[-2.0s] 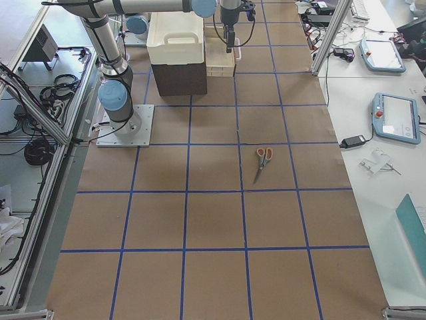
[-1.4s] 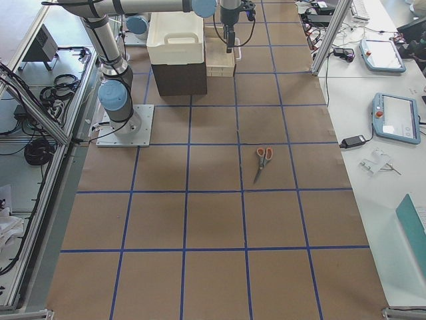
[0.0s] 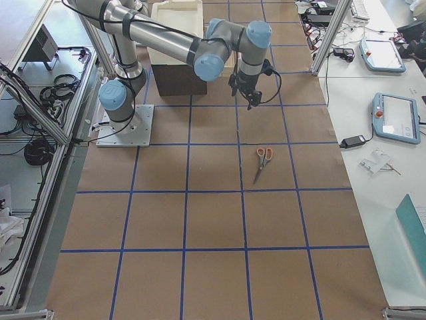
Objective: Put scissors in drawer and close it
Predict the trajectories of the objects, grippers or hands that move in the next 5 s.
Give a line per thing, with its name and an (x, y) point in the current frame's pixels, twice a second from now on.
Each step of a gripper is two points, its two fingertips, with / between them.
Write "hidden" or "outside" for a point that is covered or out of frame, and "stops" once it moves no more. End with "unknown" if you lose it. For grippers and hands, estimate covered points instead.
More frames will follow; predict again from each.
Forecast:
orange-handled scissors: (262, 163) (262, 163) (262, 163) (262, 163) (262, 163) (262, 163) (261, 154) (257, 126) (253, 99) (238, 60) (229, 44)
robot's right gripper: (238, 107)/(254, 119) (248, 142)/(267, 149) (253, 161)/(272, 165) (254, 163)/(272, 166) (256, 163)/(270, 165) (259, 164)/(267, 165) (259, 164)/(265, 165) (258, 148)/(264, 149) (250, 104)/(257, 104) (233, 60)/(240, 60) (224, 41)/(230, 40)

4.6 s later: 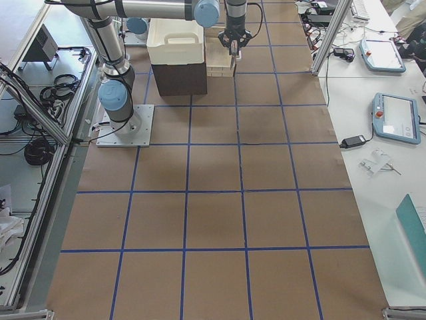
orange-handled scissors: (234, 51) (228, 42) (223, 35) (221, 44) (220, 51) stops
robot's left gripper: outside outside outside outside outside outside outside outside (235, 3)/(237, 11) (240, 21)/(243, 30) (243, 35)/(247, 44)
robot's right gripper: (230, 53)/(236, 53) (223, 39)/(229, 39) (220, 39)/(225, 38) (219, 40)/(224, 39) (215, 38)/(230, 37) (216, 34)/(234, 35) (217, 33)/(230, 41) (219, 36)/(226, 46) (225, 34)/(228, 46) (233, 36)/(235, 48) (230, 35)/(233, 47)

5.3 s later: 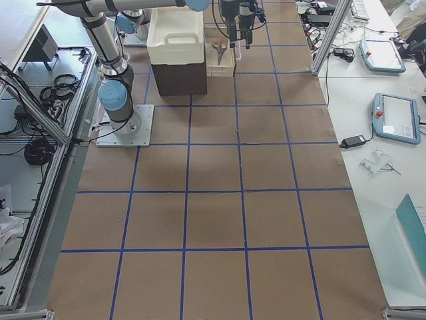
wooden drawer with white handle: (220, 51) (220, 51) (220, 51) (218, 51) (216, 51) (213, 51) (209, 51) (205, 51) (201, 51) (197, 51) (194, 51)
robot's left gripper: (242, 40)/(247, 49) (238, 43)/(244, 52) (235, 43)/(241, 53) (233, 42)/(239, 52) (231, 40)/(237, 50) (228, 39)/(234, 50) (226, 38)/(231, 49) (222, 37)/(227, 48) (217, 35)/(222, 47) (214, 35)/(218, 47) (211, 35)/(215, 48)

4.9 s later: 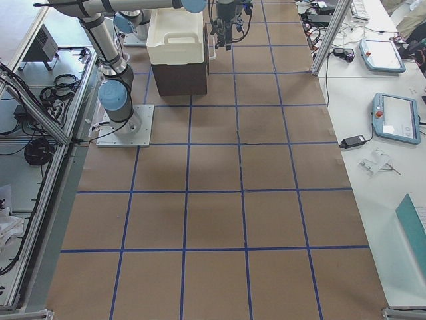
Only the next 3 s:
robot's left gripper: (212, 35)/(215, 48) (210, 34)/(213, 47) (217, 30)/(222, 42) (233, 9)/(237, 20) outside outside outside

